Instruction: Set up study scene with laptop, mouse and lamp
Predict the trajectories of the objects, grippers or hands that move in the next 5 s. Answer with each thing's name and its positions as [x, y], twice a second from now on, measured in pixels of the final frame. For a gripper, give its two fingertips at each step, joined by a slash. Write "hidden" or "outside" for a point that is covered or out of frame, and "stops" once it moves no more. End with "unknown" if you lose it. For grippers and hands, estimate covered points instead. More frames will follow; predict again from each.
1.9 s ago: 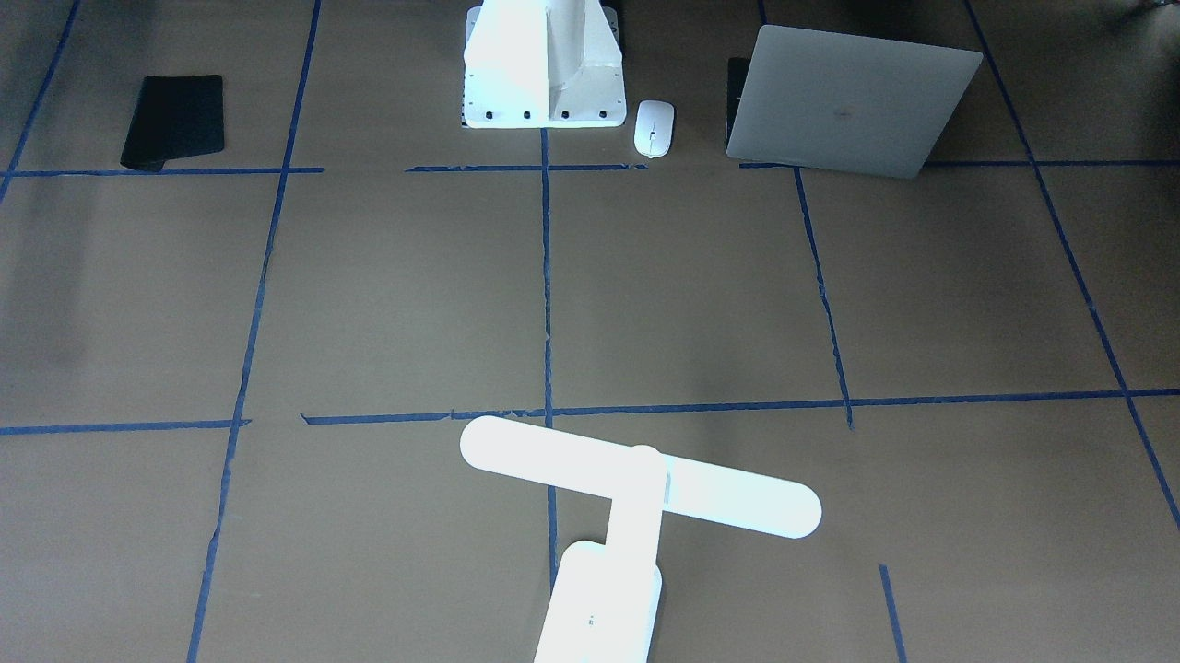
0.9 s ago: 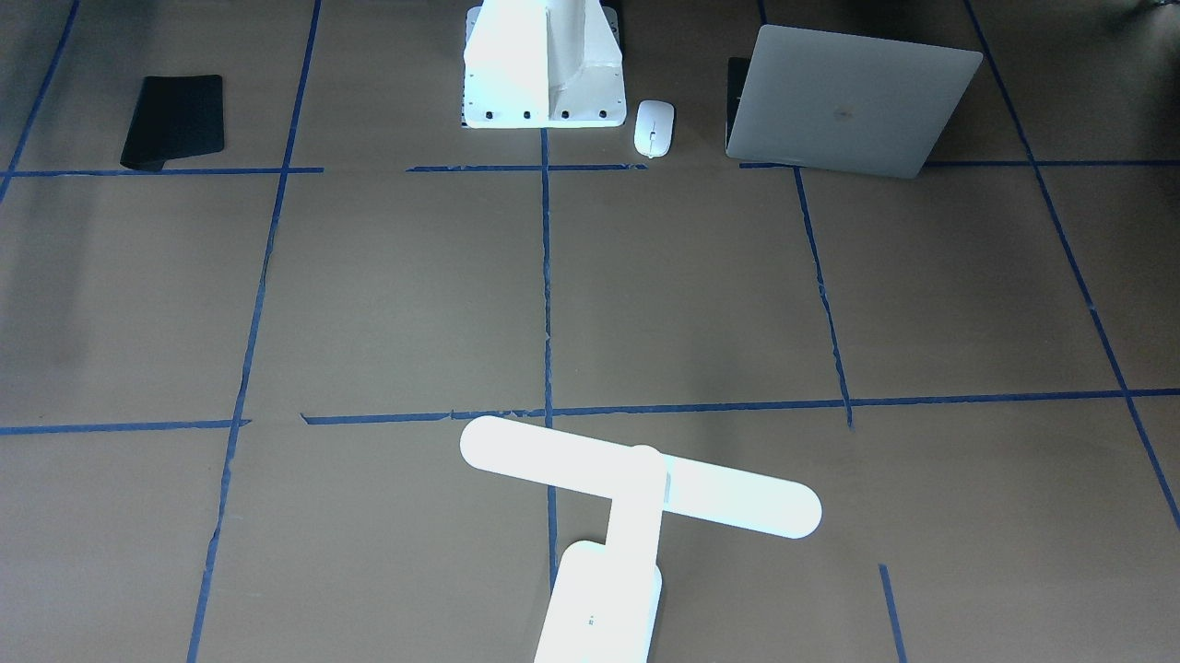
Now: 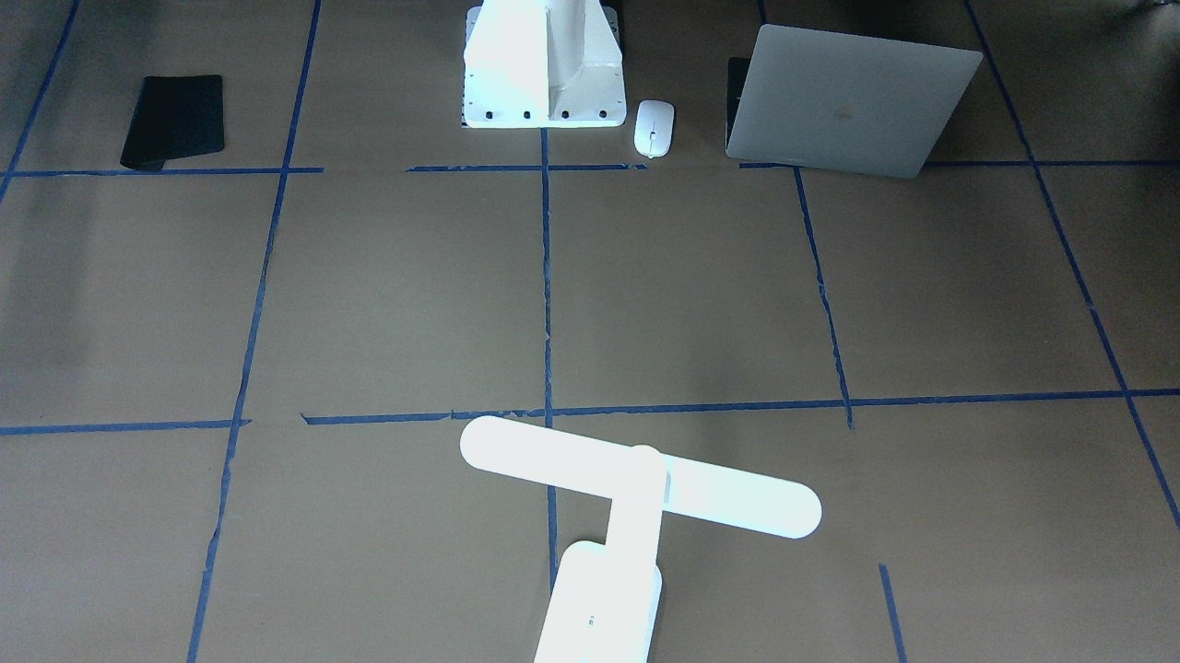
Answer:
robot's left gripper: outside outside/[1143, 178] [1100, 151]/[1053, 157] [1014, 102]/[976, 120] [969, 48]/[941, 82] [923, 29]/[901, 72] [900, 16]/[880, 63] [894, 20]/[880, 68] [876, 26]/[865, 71] [864, 44]/[859, 68] [884, 72]/[884, 75]

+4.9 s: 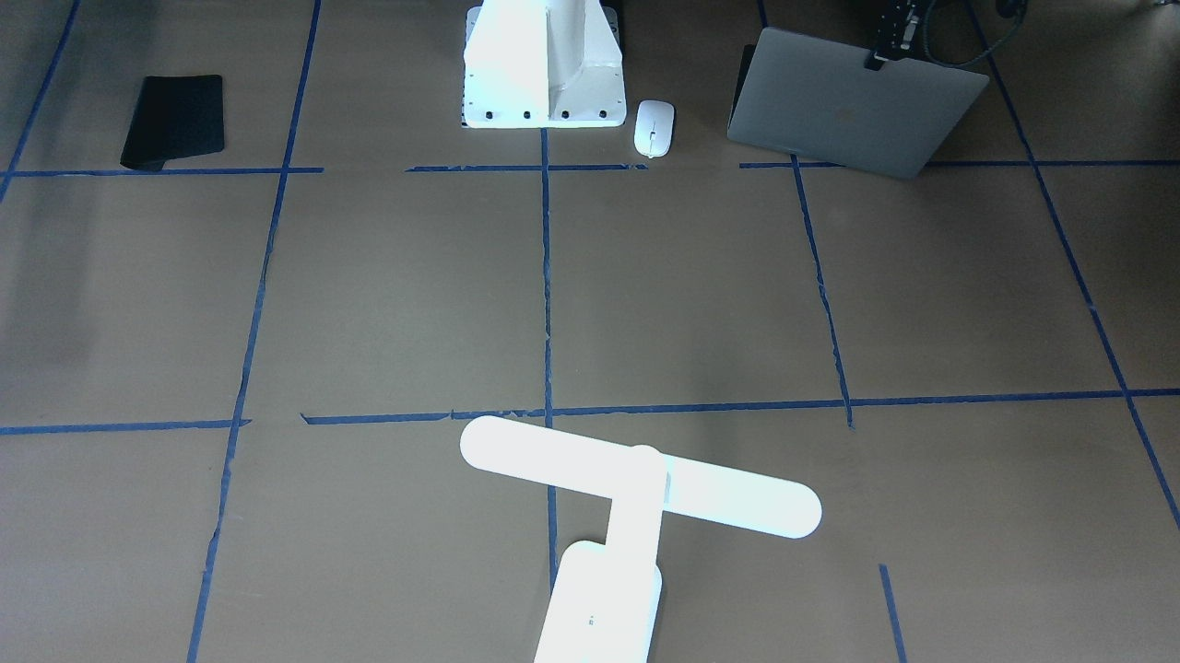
silver laptop: [850, 103] [884, 122] [869, 168] [823, 232] [750, 279] [666, 317] [572, 348] [549, 362] [559, 368] [572, 372] [581, 376]
robot's left gripper: [871, 64]/[870, 70] [925, 88]/[925, 90] [897, 133]/[897, 136] [836, 194]/[836, 196] [743, 247]/[742, 250] [640, 297]/[640, 300] [560, 319]/[560, 322] [552, 354]/[552, 357] [558, 361]/[558, 364] [571, 368]/[571, 371] [594, 368]/[594, 388]

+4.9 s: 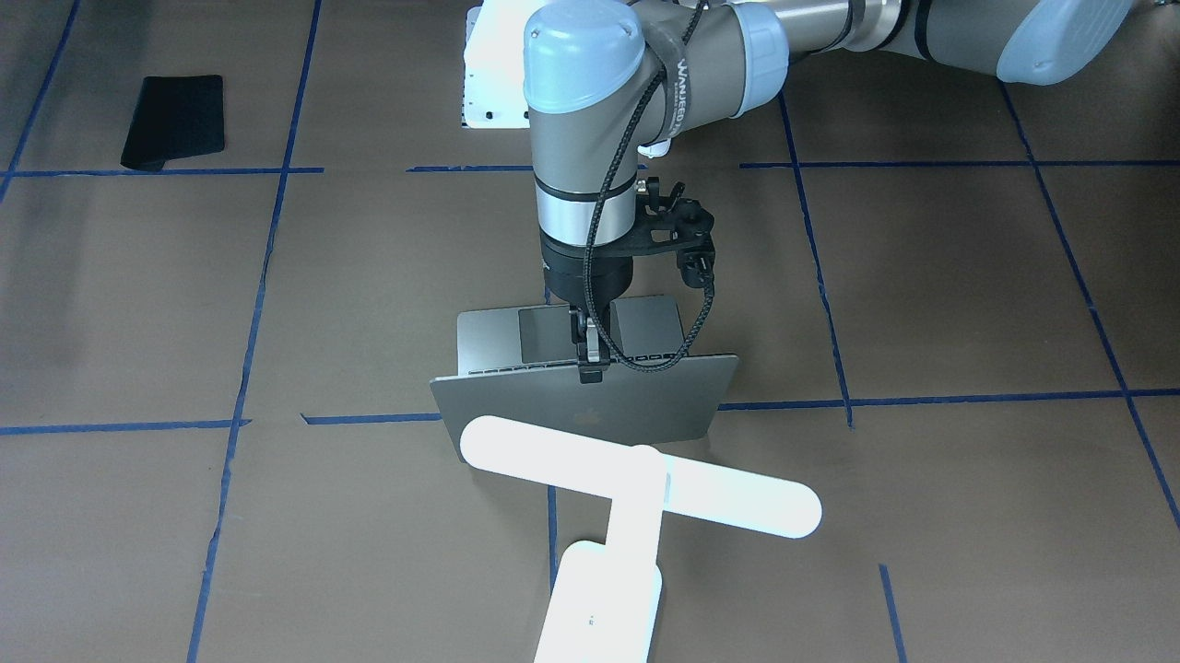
black mouse pad: [177, 120] [177, 120] [177, 120] [177, 120] [177, 120] [177, 120] [177, 120] [177, 120] [177, 120] [191, 133] [235, 172]
robot's left gripper: [591, 375]/[591, 381] [597, 326]/[591, 373] [651, 246]/[631, 296] [702, 210]/[672, 249] [724, 171]/[679, 198] [720, 152]/[667, 170] [704, 124]/[649, 137] stops
robot's right gripper: outside outside outside [14, 217]/outside [113, 200]/[50, 202] [139, 169]/[81, 170] [133, 161]/[80, 164] [146, 156]/[99, 157] [151, 155]/[111, 155] [144, 156]/[141, 156] [175, 161]/[174, 162]

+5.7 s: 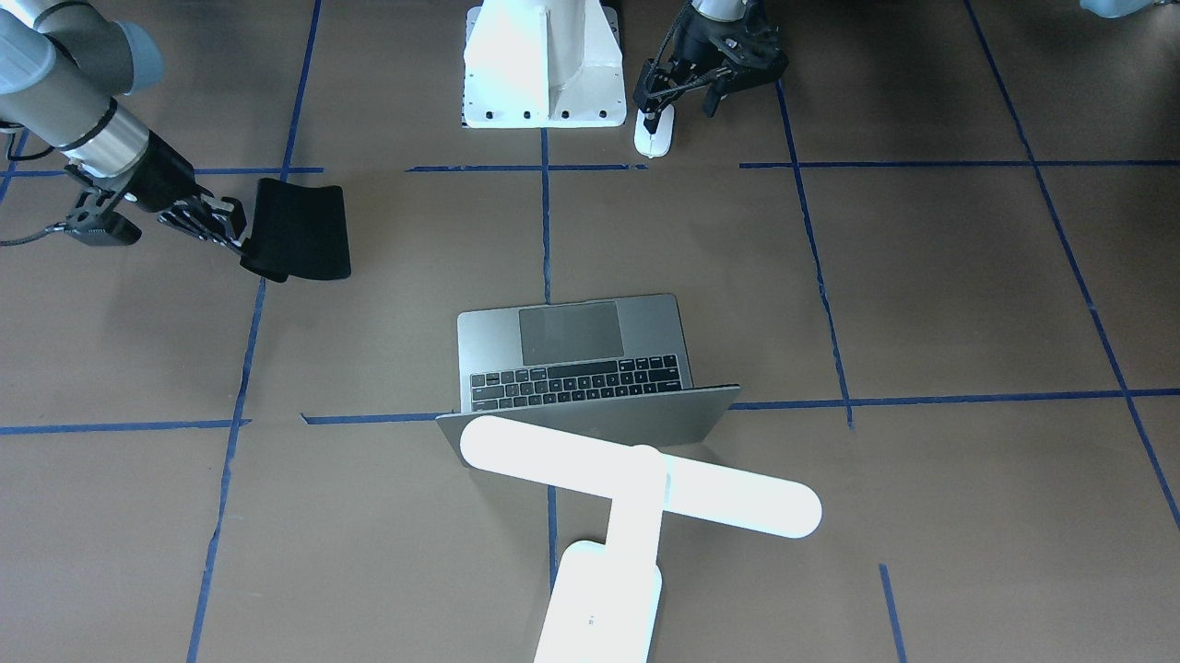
black mouse pad: [299, 230] [331, 319] [347, 352] [363, 383] [367, 391] stops
robot's left gripper: [703, 117]/[650, 132] [707, 121]/[654, 136] [709, 122]/[655, 137] [717, 120]/[664, 136] [725, 118]/[669, 127] [715, 108]/[658, 110] [698, 121]/[644, 113] [691, 133]/[639, 119] [687, 135]/[636, 121] stops
robot's right gripper: [249, 255]/[248, 255] [279, 347]/[279, 347] [301, 412]/[300, 412] [315, 423]/[314, 422] [326, 429]/[325, 429] [335, 434]/[313, 428] [310, 441]/[260, 425] [265, 441]/[215, 422] stops

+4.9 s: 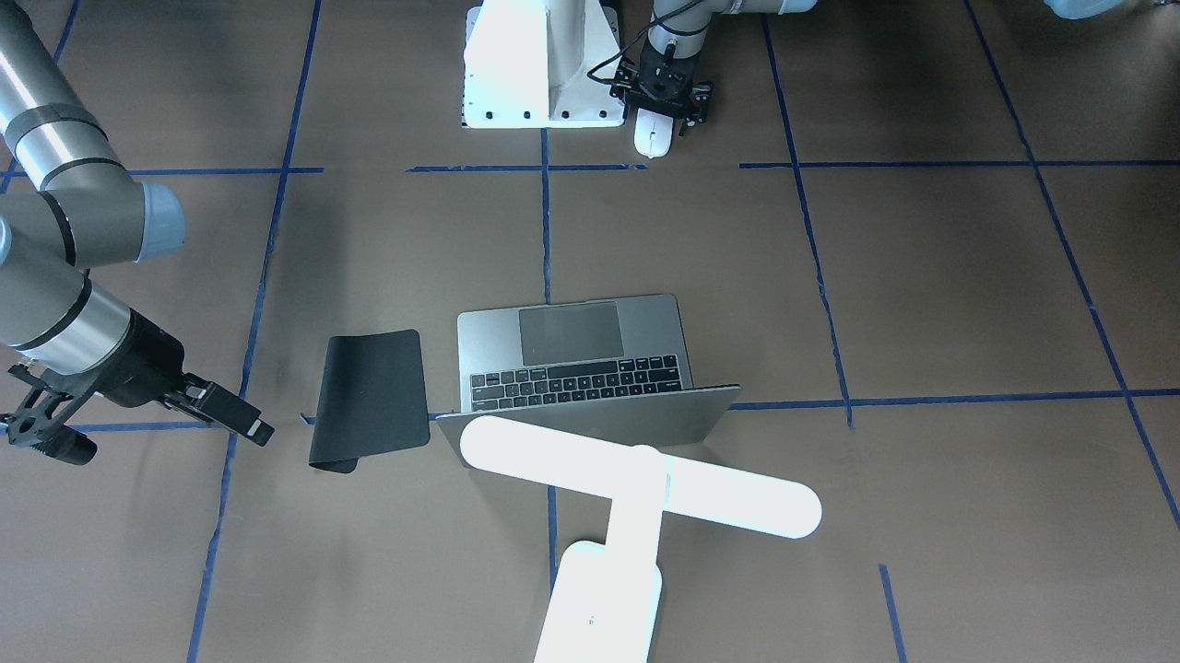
white computer mouse: [653, 129] [653, 129] [653, 129] [656, 129] [638, 137] [617, 145] [558, 179] [491, 221] [437, 285] [392, 339] [373, 368]
robot's left gripper: [678, 134]/[627, 119] [678, 135]/[629, 121] [677, 136]/[635, 124] [674, 137]/[641, 128] [665, 137]/[630, 128] [629, 158]/[592, 147] [575, 193]/[537, 183] [510, 230]/[469, 222] [447, 293]/[403, 289] [415, 350]/[370, 347] [399, 373]/[354, 371]
robot's right gripper: [267, 438]/[217, 420] [271, 432]/[220, 416] [273, 430]/[222, 414] [274, 429]/[223, 414] [270, 429]/[220, 413] [216, 428]/[169, 410] [158, 421]/[112, 406] [137, 416]/[91, 402] [129, 414]/[82, 400] stops

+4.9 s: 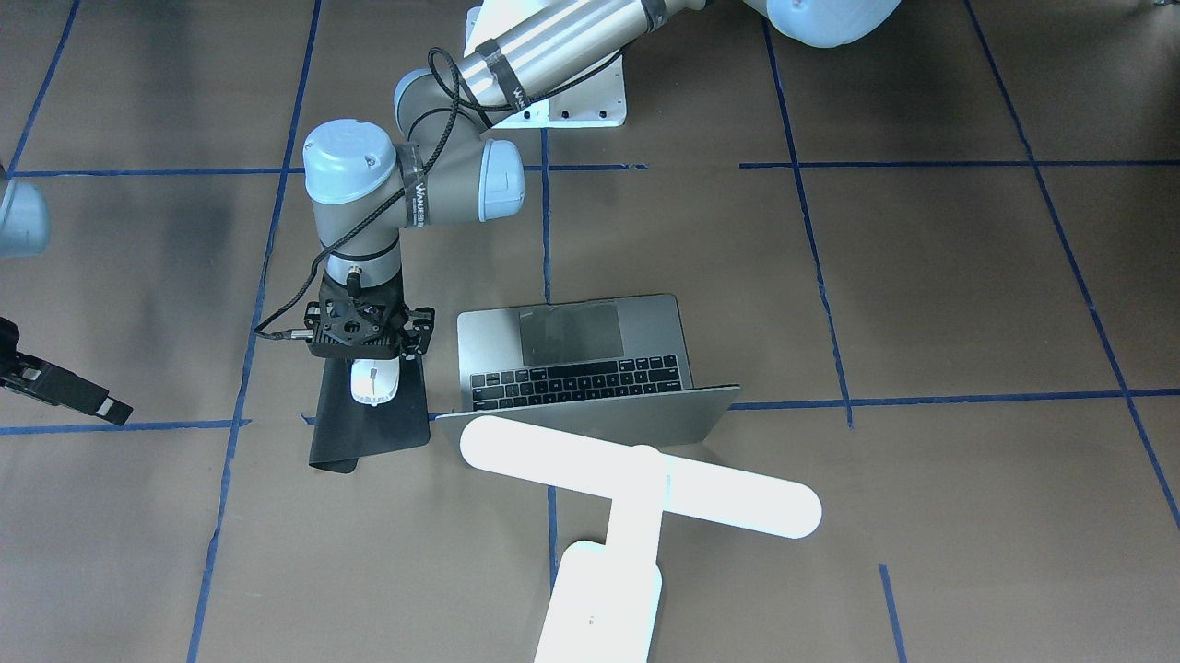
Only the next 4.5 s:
robot's left gripper: [401, 369]/[356, 367] [399, 382]/[355, 381] [396, 375]/[352, 373] [401, 366]/[340, 363] [382, 358]/[312, 353] [364, 347]/[289, 340] [427, 321]/[351, 311] [535, 318]/[462, 307] [686, 324]/[616, 309] [885, 342]/[813, 327]
robot's right gripper: [126, 418]/[79, 403] [130, 417]/[82, 402] [137, 414]/[89, 400] [138, 412]/[90, 399] [139, 412]/[91, 399] [115, 413]/[69, 399] [76, 416]/[33, 400] [22, 417]/outside outside outside

